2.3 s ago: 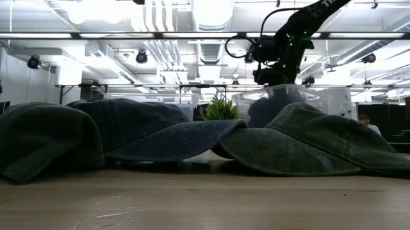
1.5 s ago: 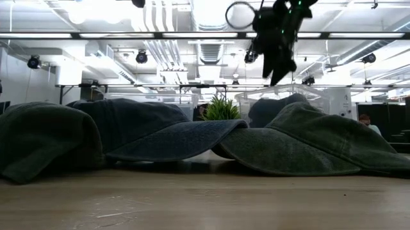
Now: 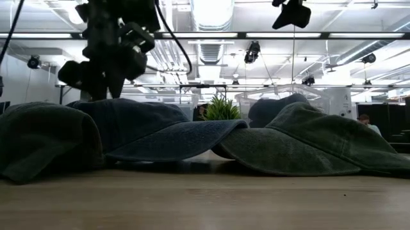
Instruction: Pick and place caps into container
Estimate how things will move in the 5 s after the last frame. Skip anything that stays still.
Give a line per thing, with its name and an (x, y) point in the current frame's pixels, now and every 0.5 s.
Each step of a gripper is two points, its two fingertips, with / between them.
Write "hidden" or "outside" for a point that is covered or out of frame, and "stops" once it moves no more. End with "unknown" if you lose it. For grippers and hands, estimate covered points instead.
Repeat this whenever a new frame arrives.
blue denim cap: (149, 130) (149, 130) (149, 130) (149, 130) (149, 130) (149, 130) (149, 118) (164, 89) (175, 64) (168, 48) (169, 36)
robot's left gripper: (102, 103)/(114, 96) (84, 126)/(105, 115) (94, 132)/(123, 110) (100, 132)/(129, 111) (99, 134)/(128, 112) (93, 138)/(113, 124) (119, 107)/(119, 107) (155, 49)/(156, 49) (169, 5)/(169, 5) outside outside
robot's right gripper: (274, 5)/(274, 26) outside/(266, 25) outside/(264, 23) outside/(261, 21) outside/(259, 22) (258, 2)/(259, 23) (258, 4)/(259, 24) outside/(265, 17) outside outside outside/(188, 1)

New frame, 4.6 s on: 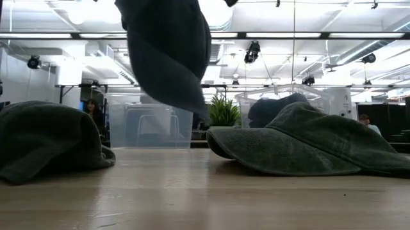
blue denim cap: (167, 45) (170, 34) (170, 29) (185, 34) (214, 40) (242, 42) (270, 44) (282, 54) (284, 70) (286, 83) (287, 92)
robot's left gripper: outside outside outside outside outside outside (186, 8)/outside stops
robot's right gripper: outside outside/(184, 2) outside/(187, 5) outside outside outside (281, 12)/(281, 12) (280, 27)/(280, 27) (281, 42)/(281, 42) (287, 63)/(287, 63) (296, 80)/(296, 80)

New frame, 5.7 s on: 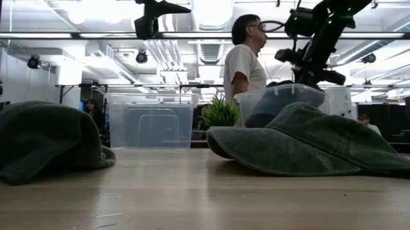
robot's left gripper: (186, 10)/outside (186, 10)/outside (186, 11)/outside (186, 11)/outside (180, 22)/(184, 10) (173, 30)/(178, 19) (156, 13)/(156, 13) (149, 14)/(149, 14) (149, 18)/(149, 18) (141, 2)/(141, 2) outside
robot's right gripper: (293, 97)/(293, 97) (295, 111)/(295, 111) (290, 102)/(291, 103) (284, 87)/(294, 93) (287, 74)/(300, 78) (284, 47)/(291, 51) (279, 15)/(279, 15) (287, 15)/(287, 15) (351, 42)/(354, 47) (359, 88)/(378, 107) (350, 119)/(367, 147)

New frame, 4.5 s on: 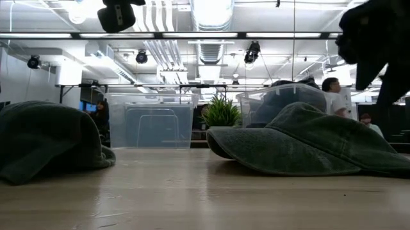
green cap: (311, 143) (311, 143) (305, 142) (300, 140) (302, 111) (346, 64) (315, 46) (295, 36) (290, 34) (285, 32) (258, 21)
robot's left gripper: (141, 2)/(141, 2) outside outside outside outside outside outside outside outside outside outside
robot's right gripper: (359, 88)/(378, 107) (350, 119)/(367, 147) (342, 115)/(354, 149) (330, 125)/(335, 147) (321, 55)/(321, 55) outside outside outside outside outside outside

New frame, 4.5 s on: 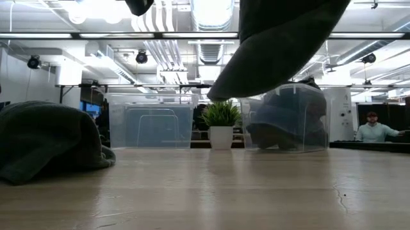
green cap: (285, 32) (258, 21) (232, 11) (214, 6) (209, 7) (209, 8) (210, 7) (209, 6) (207, 5) (205, 4) (212, 5)

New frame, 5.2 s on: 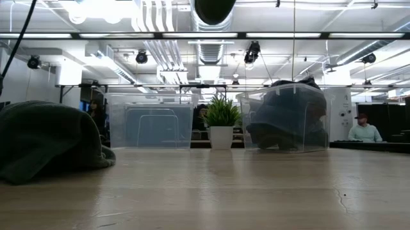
green cap: (215, 5) (215, 6) (215, 7) (205, 11) (162, 30) (158, 53) (161, 65) (165, 77) (163, 83) (162, 89) (159, 91)
robot's left gripper: outside outside outside outside outside (147, 25)/(147, 25) (137, 47)/(137, 47) (154, 54)/(154, 54) (156, 62)/(156, 62) (150, 70)/(150, 70) (150, 71)/(151, 70)

